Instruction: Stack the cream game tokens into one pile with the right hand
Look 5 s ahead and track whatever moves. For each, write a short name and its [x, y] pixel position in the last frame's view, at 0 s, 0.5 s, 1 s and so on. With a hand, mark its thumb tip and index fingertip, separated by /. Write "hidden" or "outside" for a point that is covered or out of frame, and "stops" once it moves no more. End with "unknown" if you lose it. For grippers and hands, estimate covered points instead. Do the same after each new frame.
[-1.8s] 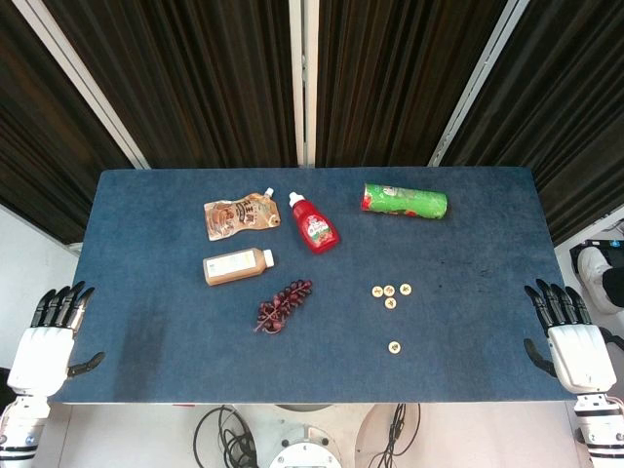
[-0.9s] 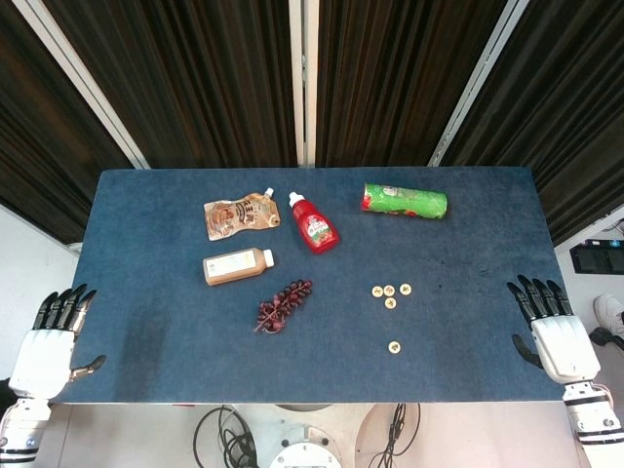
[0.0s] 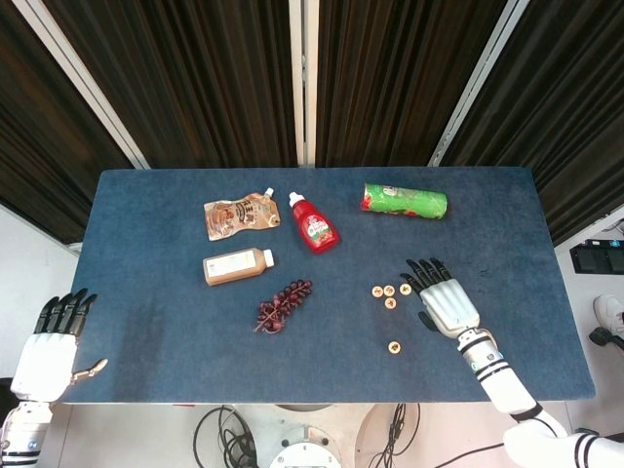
cream game token: [377, 292] [377, 292] [377, 292] [377, 292] [377, 292] [382, 287] [406, 317] [400, 334] [396, 346] stops
left robot hand: [106, 361]/[97, 294] [98, 364]/[87, 299] [92, 367]/[80, 302] [89, 369]/[78, 303] [89, 369]/[77, 303] [92, 370]/[80, 303] [97, 368]/[88, 301] stops
right robot hand: [419, 313]/[402, 275] [395, 306]/[384, 276] [380, 301]/[373, 277] [379, 299]/[374, 279] [378, 297]/[375, 282] [383, 293]/[378, 278] [409, 324]/[400, 307] [404, 340]/[393, 324] [401, 352]/[389, 336] stops

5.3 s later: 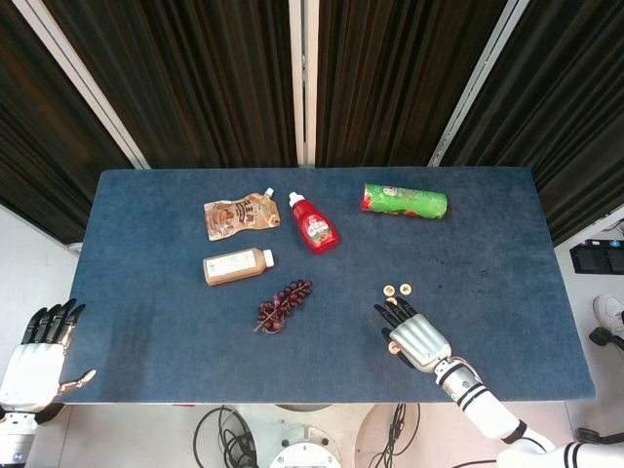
cream game token: [389, 291] [389, 291] [389, 291] [389, 291] [389, 291] [389, 291] [390, 291] [390, 294] [392, 315] [398, 342] [396, 346]
right robot hand: [399, 354]/[386, 335] [399, 355]/[384, 334] [407, 343]/[386, 316] [406, 310]/[390, 281] [399, 300]/[385, 273] [395, 299]/[383, 276] [395, 299]/[384, 281] [394, 301]/[385, 284] [397, 321]/[385, 305] [403, 349]/[389, 332] [402, 352]/[387, 335]

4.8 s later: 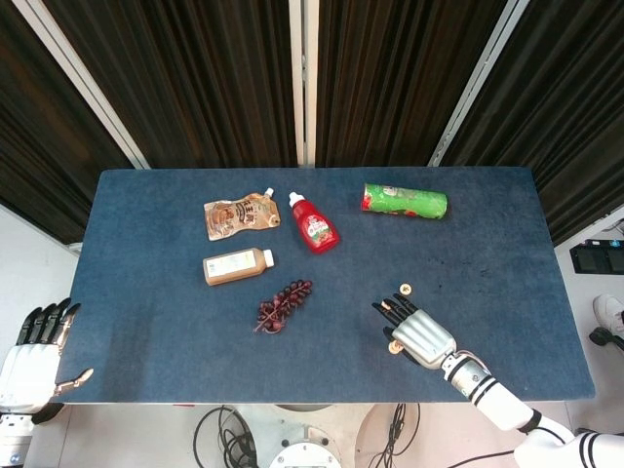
cream game token: [387, 304] [387, 304] [387, 304] [387, 304] [387, 304] [387, 304] [388, 305] [391, 309] [398, 321] [400, 335] [399, 343]
right robot hand: [403, 352]/[388, 335] [402, 353]/[386, 335] [402, 353]/[385, 335] [402, 352]/[384, 332] [405, 334]/[388, 311] [396, 315]/[380, 293] [392, 311]/[379, 291] [395, 314]/[385, 297] [403, 327]/[391, 310] [407, 341]/[391, 324] [405, 349]/[389, 331]

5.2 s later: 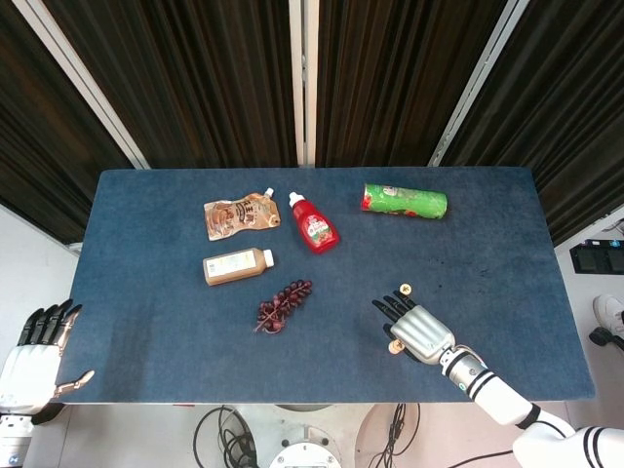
cream game token: [406, 290] [406, 290] [406, 290] [406, 290] [406, 290] [406, 290] [406, 290] [406, 290] [406, 291] [401, 308] [398, 335]
right robot hand: [405, 351]/[388, 332] [403, 352]/[386, 333] [403, 351]/[386, 332] [407, 341]/[389, 321] [419, 305]/[405, 282] [415, 296]/[404, 273] [412, 297]/[404, 277] [410, 297]/[402, 279] [409, 297]/[402, 279] [406, 314]/[395, 296] [404, 340]/[389, 324]

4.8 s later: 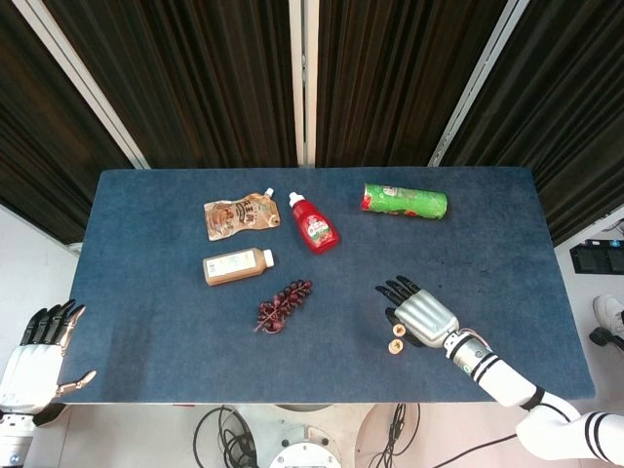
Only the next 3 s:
cream game token: [399, 331] [396, 341] stops
right robot hand: [406, 335]/[390, 319] [403, 347]/[387, 331] [405, 349]/[388, 331] [404, 350]/[387, 331] [404, 349]/[385, 330] [420, 345]/[396, 311] [446, 338]/[416, 285]

